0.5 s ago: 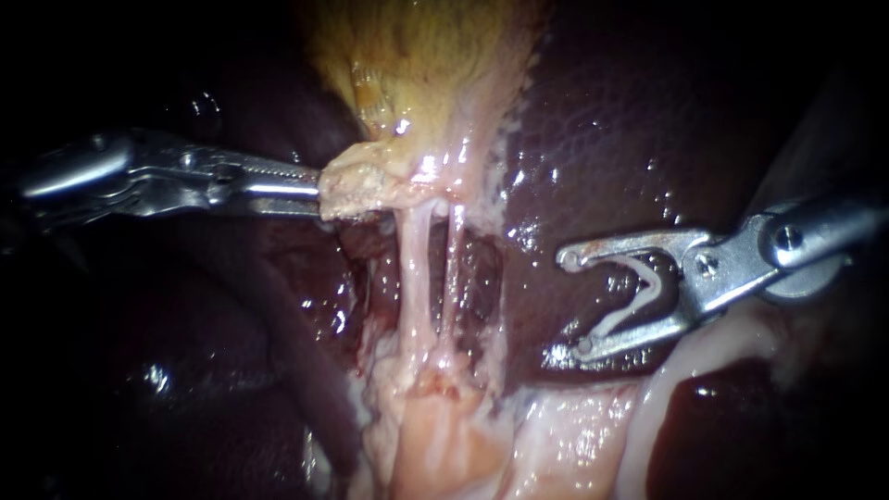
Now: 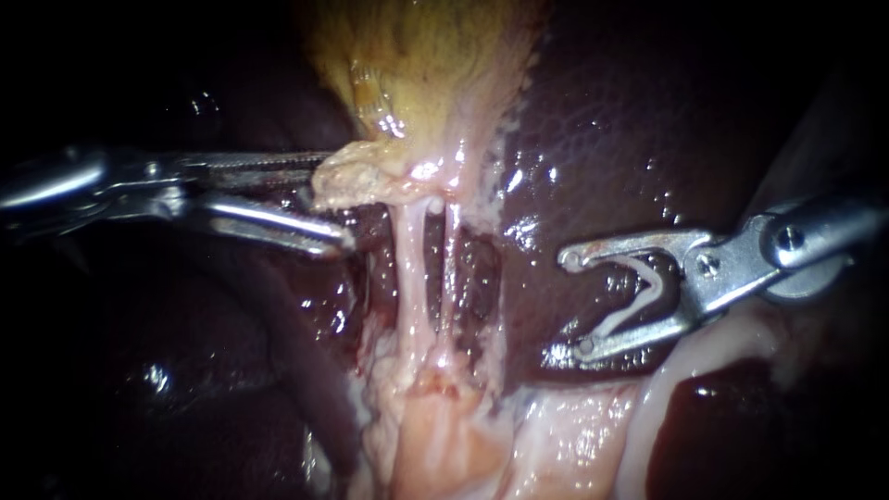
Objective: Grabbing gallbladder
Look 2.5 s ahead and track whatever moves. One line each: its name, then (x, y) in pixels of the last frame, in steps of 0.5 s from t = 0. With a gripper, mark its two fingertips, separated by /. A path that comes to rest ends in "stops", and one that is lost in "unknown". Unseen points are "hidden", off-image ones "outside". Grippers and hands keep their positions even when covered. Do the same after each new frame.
yellow-green gallbladder: (426, 83) (426, 83) (427, 82) (426, 79) (414, 73) (400, 64)
left gripper: (342, 160)/(353, 247) (349, 139)/(351, 225) (364, 137)/(362, 195) (372, 158)/(372, 175) (330, 143)/(330, 158) (285, 107)/(285, 122)

